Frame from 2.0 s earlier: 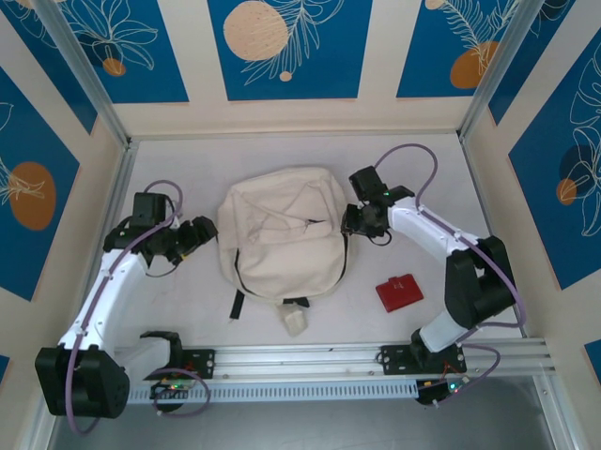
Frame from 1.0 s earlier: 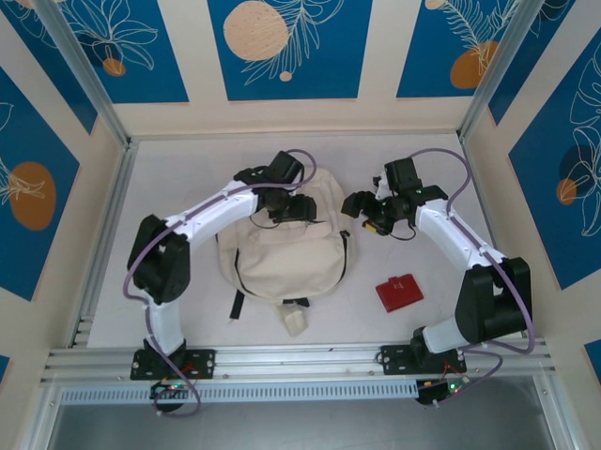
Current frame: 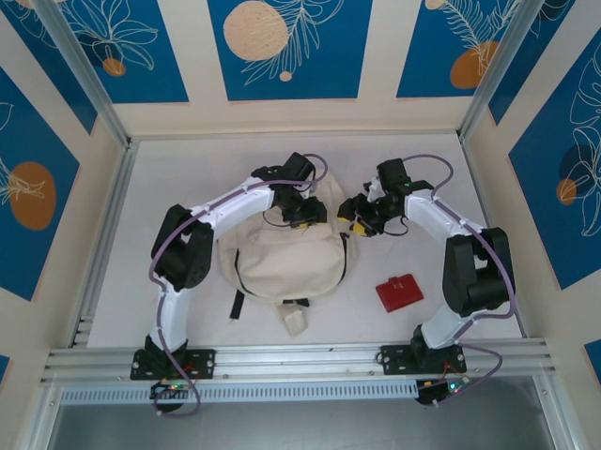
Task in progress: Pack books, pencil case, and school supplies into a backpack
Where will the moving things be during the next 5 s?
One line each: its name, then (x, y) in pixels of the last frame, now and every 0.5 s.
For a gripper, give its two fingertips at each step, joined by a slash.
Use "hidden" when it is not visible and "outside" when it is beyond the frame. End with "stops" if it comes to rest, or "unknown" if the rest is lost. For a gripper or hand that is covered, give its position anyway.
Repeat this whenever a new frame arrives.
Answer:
small red notebook: (399, 292) (399, 292) (399, 292) (399, 292) (399, 292) (399, 292) (399, 292) (399, 292) (399, 292) (399, 292) (379, 271)
robot's left gripper: (312, 221)/(324, 219) (316, 221)/(324, 219) (319, 218)/(326, 216) (310, 215)/(310, 215) (294, 217)/(294, 217) (294, 219)/(294, 219) (267, 220)/(268, 220) (231, 227)/(231, 227) (220, 225)/(230, 224) (206, 205)/(236, 200) (201, 207)/(235, 203)
robot's right gripper: (344, 217)/(356, 227) (338, 226)/(346, 231) (336, 227)/(343, 232) (341, 229)/(346, 232) (335, 222)/(345, 227) (320, 221)/(329, 226) (321, 229)/(329, 234) (322, 231)/(331, 235) (330, 222)/(347, 228) (392, 265)/(411, 281) (376, 260)/(393, 275)

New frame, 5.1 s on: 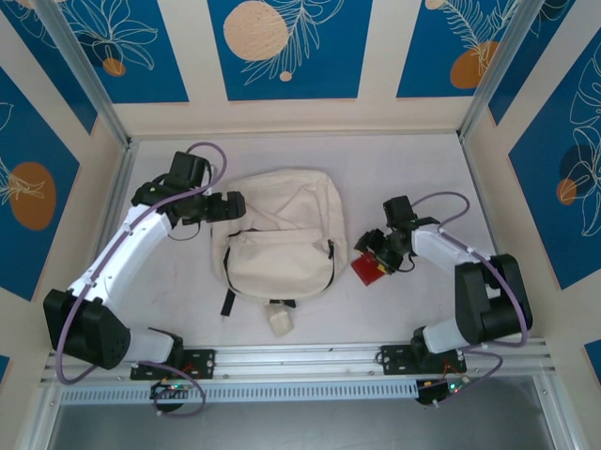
small red notebook: (374, 265) (369, 257) (368, 255) (367, 254) (343, 234) (319, 214) (315, 201) (322, 200) (321, 220) (318, 252) (328, 250)
robot's left gripper: (201, 208)/(235, 204) (201, 209)/(235, 206) (203, 210)/(236, 207) (212, 212)/(244, 209) (262, 211)/(286, 208) (298, 213)/(316, 205) (316, 199)/(318, 198) (316, 198)/(320, 194) (256, 206)/(282, 205) (239, 257)/(252, 257) (276, 260)/(290, 261)
robot's right gripper: (367, 250)/(384, 263) (382, 253)/(393, 265) (379, 261)/(385, 269) (383, 260)/(384, 260) (372, 224)/(373, 224) (336, 213)/(336, 213) (328, 199)/(332, 208) (326, 194)/(327, 196) (341, 212)/(342, 213) (324, 258)/(325, 259) (349, 241)/(350, 242)

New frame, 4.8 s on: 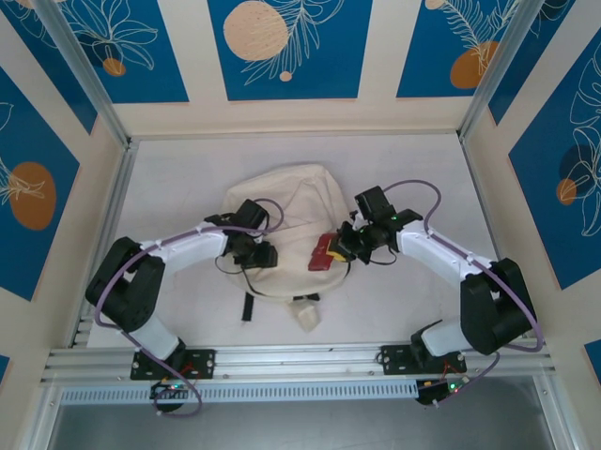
small red notebook: (325, 252) (333, 247) (340, 242) (337, 241) (331, 241) (315, 240) (304, 224) (291, 226) stops
robot's left gripper: (261, 259)/(272, 259) (278, 235)/(300, 239) (278, 214)/(304, 212) (284, 210)/(302, 206) (292, 207)/(292, 207) (289, 195)/(289, 195) (290, 197)/(290, 197) stops
robot's right gripper: (335, 249)/(336, 250) (359, 235)/(360, 236) (353, 238)/(354, 239) (350, 239)/(351, 240) (343, 238)/(344, 239) (324, 238)/(325, 239) (313, 217)/(314, 218) (298, 207)/(299, 208) (293, 199)/(295, 206) (303, 216)/(306, 223) (306, 220)/(307, 222)

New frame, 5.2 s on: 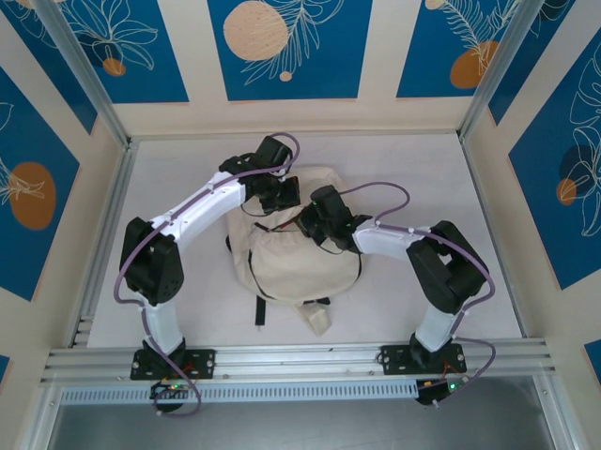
robot's left gripper: (295, 198)/(295, 198) (287, 199)/(298, 197) (238, 201)/(260, 191) (175, 236)/(205, 218) (168, 241)/(198, 223) (168, 241)/(198, 223) (192, 241)/(215, 226) (237, 244)/(249, 234) (252, 240)/(260, 234) (260, 234)/(261, 234) (258, 234)/(258, 234)
robot's right gripper: (302, 215)/(303, 216) (305, 222)/(307, 226) (313, 225)/(329, 232) (267, 225)/(284, 218) (258, 229)/(270, 220) (270, 223)/(271, 222) (271, 219)/(271, 218) (270, 216)/(271, 216) (270, 215)/(270, 215) (270, 217)/(270, 217) (292, 213)/(292, 213)

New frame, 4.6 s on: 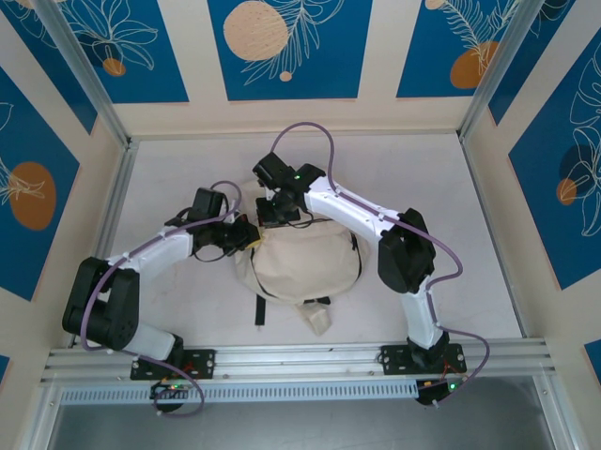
cream backpack: (300, 236) (307, 235) (311, 235) (310, 237) (306, 239) (304, 240) (302, 241) (302, 238) (306, 230) (307, 222) (307, 216)
robot's left gripper: (260, 234)/(260, 234) (257, 237)/(257, 237) (250, 234)/(257, 231) (262, 243)/(273, 234) (267, 239)/(268, 239) (264, 238)/(264, 238) (256, 239)/(256, 239) (253, 241)/(253, 241) (261, 226)/(261, 226) (263, 196)/(278, 189) (188, 171)/(221, 159)
robot's right gripper: (271, 216)/(271, 216) (302, 213)/(302, 213) (313, 210)/(313, 209) (286, 216)/(286, 216) (284, 220)/(284, 220) (271, 223)/(272, 223) (315, 211)/(316, 211) (345, 213)/(346, 213) (351, 203)/(351, 203) (348, 174)/(361, 179) (388, 154)/(422, 168)

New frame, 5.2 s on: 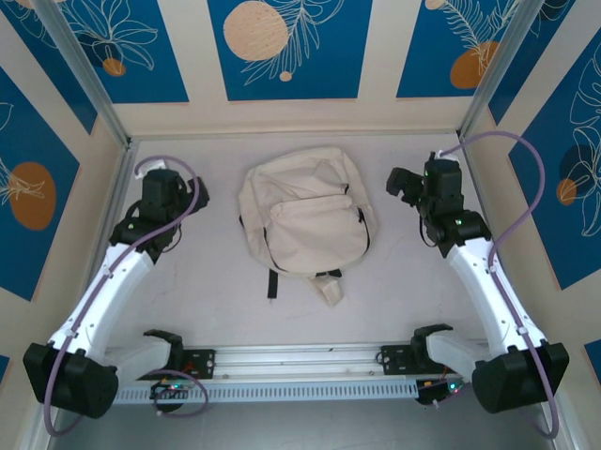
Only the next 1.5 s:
robot's left gripper: (153, 196)/(189, 181) (128, 242)/(161, 227) (149, 226)/(183, 218) (164, 220)/(197, 217)
robot's right gripper: (411, 171)/(445, 188) (413, 213)/(446, 226) (401, 208)/(433, 217) (395, 208)/(426, 215)

